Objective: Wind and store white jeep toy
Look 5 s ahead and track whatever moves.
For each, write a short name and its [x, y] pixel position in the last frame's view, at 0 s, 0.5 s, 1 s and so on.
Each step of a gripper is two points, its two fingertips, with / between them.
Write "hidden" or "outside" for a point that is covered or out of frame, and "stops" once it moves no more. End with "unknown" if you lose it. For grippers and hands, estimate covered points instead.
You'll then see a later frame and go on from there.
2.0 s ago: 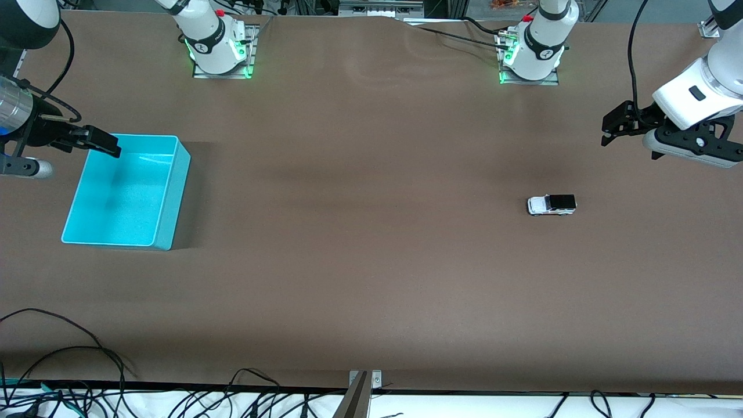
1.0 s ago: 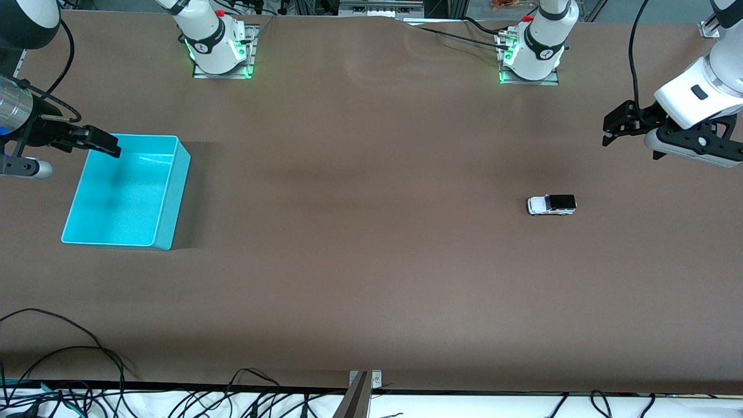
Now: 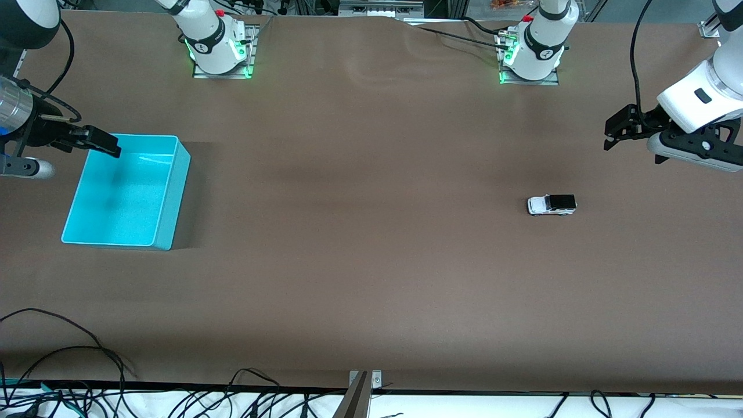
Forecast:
robot's left gripper: [608, 146]/[654, 158] [609, 146]/[656, 158] [611, 145]/[658, 157] [622, 141]/[669, 153] [612, 149]/[656, 161] [598, 158]/[636, 177] [590, 176]/[618, 206] [575, 193]/[590, 226] [566, 194]/[573, 225] [560, 190]/[564, 220] [555, 193]/[558, 219]

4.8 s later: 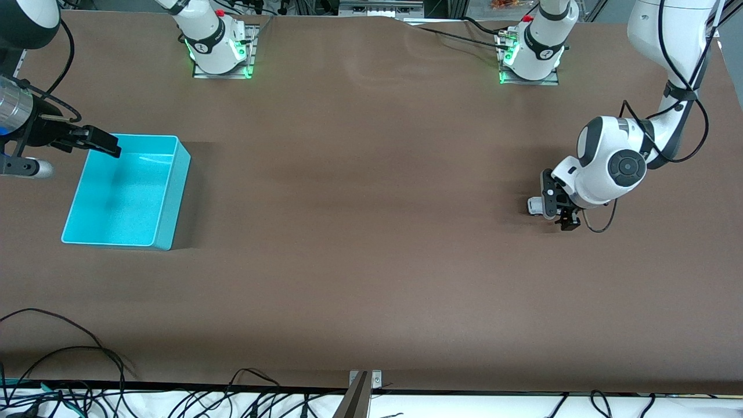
white jeep toy: [551, 204] [551, 206] [551, 206] [555, 206] [590, 209] [622, 212] [640, 214] [649, 215] [649, 215] [623, 213] [560, 208]
robot's left gripper: [556, 193]/[559, 222] [554, 199]/[555, 214] [554, 199]/[554, 214] [558, 199]/[558, 214] [595, 202]/[595, 218] [627, 206]/[627, 222] [647, 208]/[648, 224] [654, 208]/[656, 224] [658, 204]/[659, 224] [674, 196]/[675, 226] [677, 180]/[685, 213]

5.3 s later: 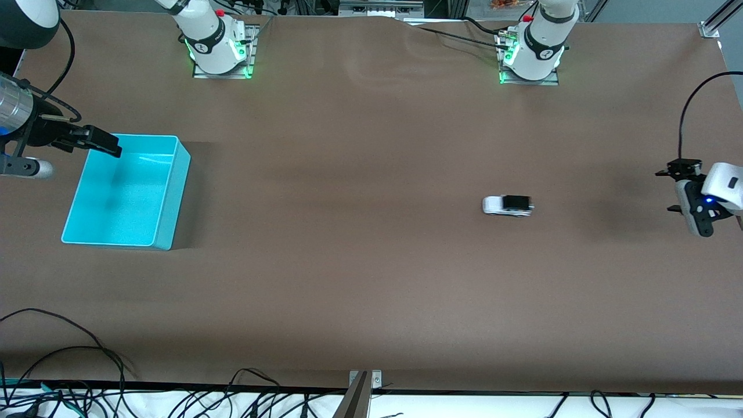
white jeep toy: [509, 206] [398, 200] [280, 194] [203, 192] stops
robot's left gripper: [659, 174]/[670, 206] [618, 163]/[637, 190] [581, 157]/[607, 181] [554, 153]/[585, 173] [552, 159]/[584, 177] [555, 163]/[590, 180] [569, 171]/[607, 184] [603, 177]/[647, 186] [615, 165]/[662, 177] [613, 157]/[659, 167] [613, 156]/[659, 167]
robot's right gripper: [74, 148]/[117, 153] [74, 148]/[117, 153] [74, 148]/[118, 153] [81, 155]/[126, 157] [95, 153]/[140, 154] [101, 162]/[145, 152] [129, 180]/[160, 153] [156, 192]/[176, 162] [169, 198]/[179, 167] [184, 201]/[189, 171] [192, 209]/[195, 180]

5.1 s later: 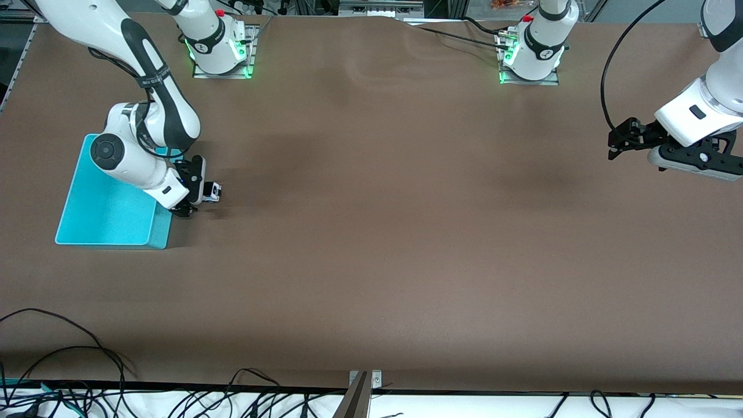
white jeep toy: [199, 192] [199, 192] [197, 196] [180, 201] [146, 196] [118, 183] [118, 174] [125, 168] [133, 172] stops
robot's left gripper: [612, 155]/[658, 166] [613, 154]/[659, 164] [614, 151]/[660, 161] [623, 150]/[671, 159] stops
robot's right gripper: [193, 209]/[197, 181] [199, 201]/[200, 186] [201, 204]/[203, 188] [179, 211]/[182, 193] [138, 206]/[143, 187] [111, 192]/[115, 174] [111, 176]/[115, 159] [124, 175]/[126, 160] [133, 179]/[135, 164] [130, 188]/[133, 160] [106, 195]/[113, 164]

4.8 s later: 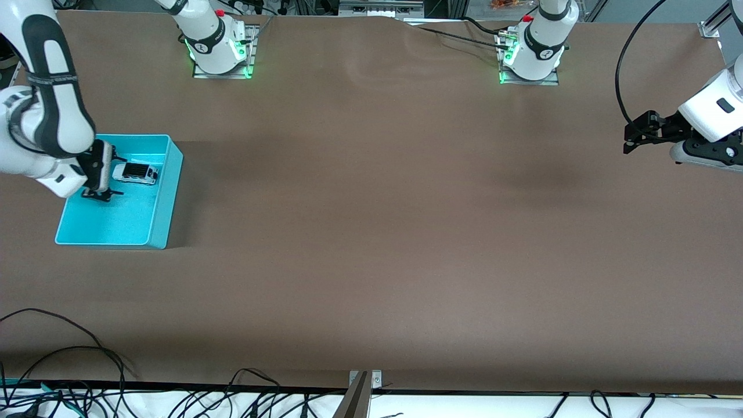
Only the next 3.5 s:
robot's right gripper: [119, 192]/[123, 162] [83, 192]/[96, 159] [67, 189]/[93, 158] [75, 178]/[116, 160] [89, 154]/[133, 150] [73, 143]/[116, 142] [77, 141]/[120, 144] [77, 144]/[119, 147]

